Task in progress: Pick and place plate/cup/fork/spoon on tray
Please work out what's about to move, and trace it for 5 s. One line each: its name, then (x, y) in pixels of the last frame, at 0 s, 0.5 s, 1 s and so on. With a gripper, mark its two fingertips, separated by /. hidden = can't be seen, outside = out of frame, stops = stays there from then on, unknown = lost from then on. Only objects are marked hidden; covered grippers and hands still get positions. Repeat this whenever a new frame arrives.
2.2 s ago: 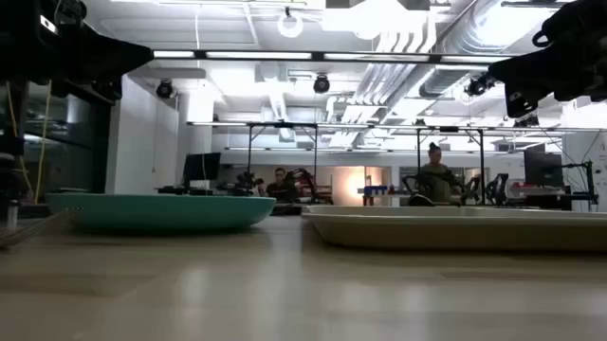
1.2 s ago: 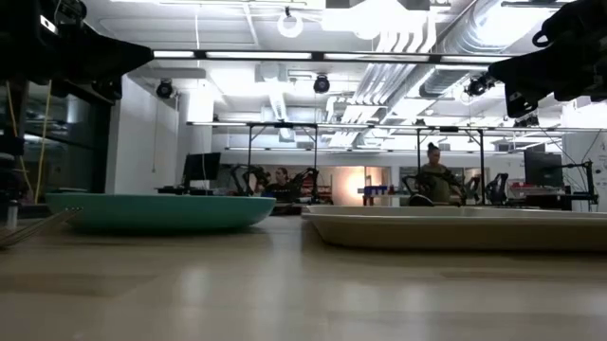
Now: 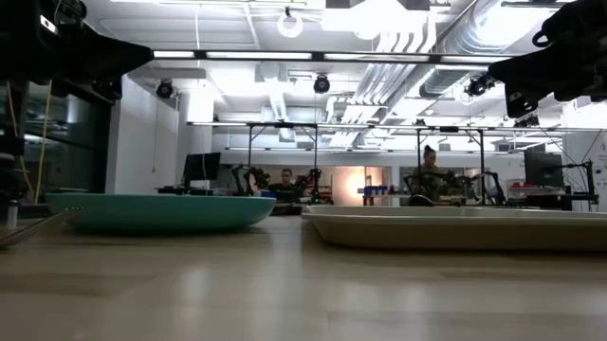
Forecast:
robot's left gripper: (152, 54)/(152, 54) (152, 54)/(152, 54) (152, 54)/(152, 54) (152, 54)/(152, 54) (152, 54)/(152, 54) (152, 54)/(152, 54) (152, 54)/(152, 54) (152, 54)/(152, 53) (152, 50)/(151, 50) (151, 48)/(151, 48) (174, 51)/(174, 51)
robot's right gripper: (491, 72)/(491, 72) (491, 72)/(491, 72) (491, 72)/(491, 72) (491, 72)/(491, 72) (491, 72)/(491, 72) (491, 72)/(491, 72) (491, 72)/(491, 72) (470, 6)/(470, 6) (421, 121)/(421, 121) (430, 144)/(430, 144) (439, 187)/(439, 187)

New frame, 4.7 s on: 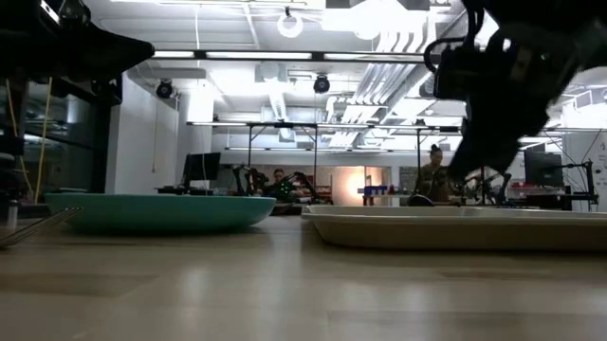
beige tray: (476, 228) (476, 228) (476, 228) (476, 228) (477, 228) (471, 226) (458, 225) (441, 226) (430, 226) stops
teal plate: (160, 213) (160, 213) (160, 213) (160, 213) (160, 213) (160, 213) (160, 213) (121, 214) (87, 214) stops
robot's left gripper: (153, 48)/(153, 48) (210, 70)/(210, 70) (344, 138)/(344, 138) (372, 193)/(372, 193) (365, 207)/(365, 207) (333, 220)/(333, 220) (333, 225)/(333, 225) (349, 236)/(349, 236) (387, 228)/(387, 228) (384, 173)/(384, 173) (366, 175)/(366, 175)
robot's right gripper: (448, 172)/(448, 172) (440, 182)/(440, 182) (453, 183)/(453, 183) (467, 186)/(467, 186) (475, 247)/(475, 247) (518, 241)/(518, 241) (514, 237)/(514, 237) (523, 228)/(523, 228) (487, 220)/(487, 220) (459, 201)/(459, 201) (502, 178)/(502, 178)

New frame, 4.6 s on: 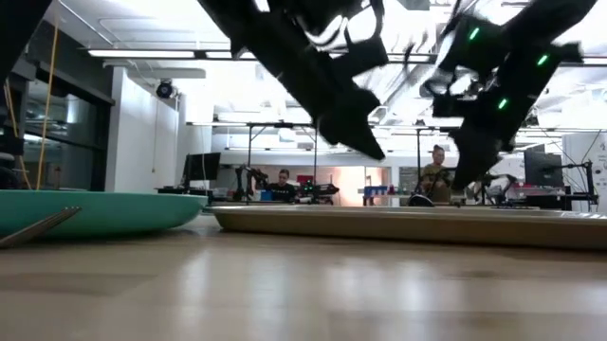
beige tray: (429, 226) (428, 225) (427, 224) (427, 223) (419, 223) (412, 223) (406, 223) stops
teal plate: (83, 214) (83, 214) (82, 214) (81, 214) (74, 214) (68, 214) (63, 214) (64, 214) (72, 214) (72, 214) (67, 214)
robot's left gripper: (380, 156)/(380, 156) (361, 186)/(361, 186) (338, 219)/(338, 219) (317, 228)/(317, 228) (309, 207)/(309, 207) (254, 103)/(254, 103) (206, 146)/(199, 147) (170, 202)/(145, 209) (177, 198)/(158, 204) (188, 194)/(176, 198) (175, 208)/(163, 211)
robot's right gripper: (456, 188)/(456, 188) (511, 184)/(511, 184) (553, 243)/(553, 243) (531, 231)/(531, 231) (493, 205)/(493, 205) (479, 166)/(479, 166) (480, 189)/(480, 189) stops

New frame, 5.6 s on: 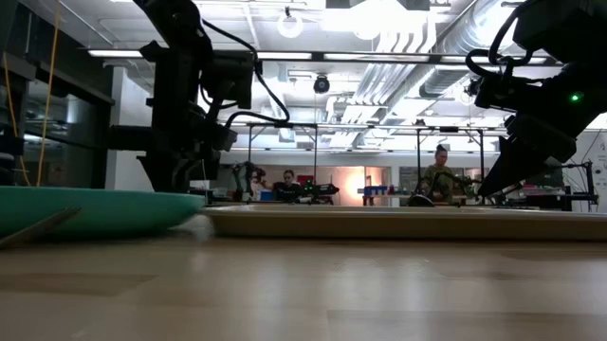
beige tray: (418, 223) (455, 223) (455, 223) (455, 223) (455, 223) (455, 223) (455, 223) (455, 223) (455, 223) (427, 223) (351, 222)
teal plate: (73, 213) (116, 191) (283, 95) (378, 171) (402, 194) (409, 198) (404, 205) (404, 205) (404, 205) (384, 205) (326, 204)
robot's left gripper: (172, 209)/(171, 209) (194, 146)/(194, 146) (276, 67)/(276, 67) (359, 138)/(359, 138) (351, 178)/(351, 178) (357, 174)/(359, 175) (336, 128)/(346, 127) (280, 105)/(284, 103) (277, 192)/(277, 192) (249, 218)/(249, 218) (205, 188)/(205, 188)
robot's right gripper: (480, 190)/(480, 190) (479, 189)/(479, 189) (457, 95)/(457, 95) outside (466, 16)/(466, 16) (464, 20)/(464, 20) (462, 21)/(462, 21) (456, 58)/(456, 58) (436, 94)/(436, 94) (436, 93)/(436, 93) (440, 108)/(440, 108)

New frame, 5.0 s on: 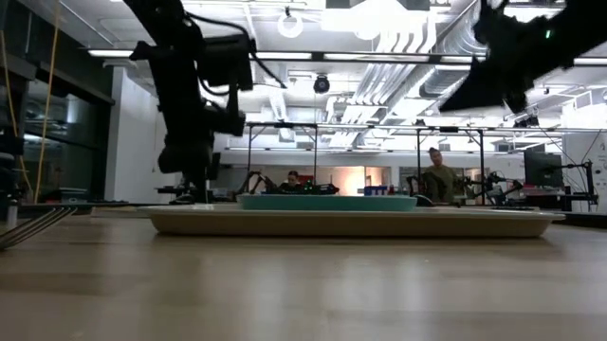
blue textured cup: hidden hidden hidden hidden hidden hidden hidden hidden hidden (205, 25) (348, 93)
robot's left gripper: (205, 188)/(205, 188) (253, 84)/(253, 84) (256, 45)/(256, 45) outside (177, 8)/outside outside outside outside outside outside (340, 84)/(340, 84)
robot's right gripper: (440, 108)/(440, 108) (484, 188)/(484, 188) (493, 220)/(493, 220) (504, 223)/(504, 223) (506, 189)/(506, 189) (487, 177)/(487, 177) (484, 178)/(484, 178) (483, 178)/(483, 178) (483, 177)/(483, 177) (445, 110)/(445, 110) (429, 29)/(429, 29)

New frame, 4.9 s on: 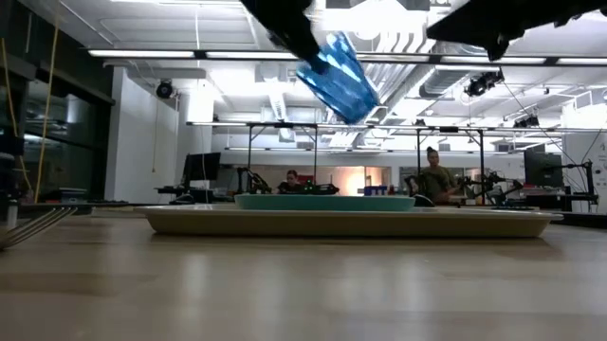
blue textured cup: (339, 80) (387, 148) (387, 171) (384, 176) (388, 178) (391, 180) (414, 184) stops
robot's left gripper: (328, 67)/(328, 67) (372, 133)/(372, 133) (375, 154)/(375, 154) (373, 158)/(374, 159) (372, 159)/(374, 159) (379, 149)/(386, 151) (385, 139)/(391, 141) (344, 55)/(350, 51) (264, 34)/(263, 24) (216, 14)/(213, 3) (216, 21)/(212, 10)
robot's right gripper: (429, 36)/(429, 36) (428, 30)/(428, 30) (427, 37)/(427, 37) (427, 37)/(427, 37) (427, 37)/(427, 37) (427, 38)/(427, 38) (427, 39)/(427, 39) (428, 43)/(428, 43) (428, 42)/(428, 42) (421, 16)/(421, 16) (405, 39)/(406, 44)

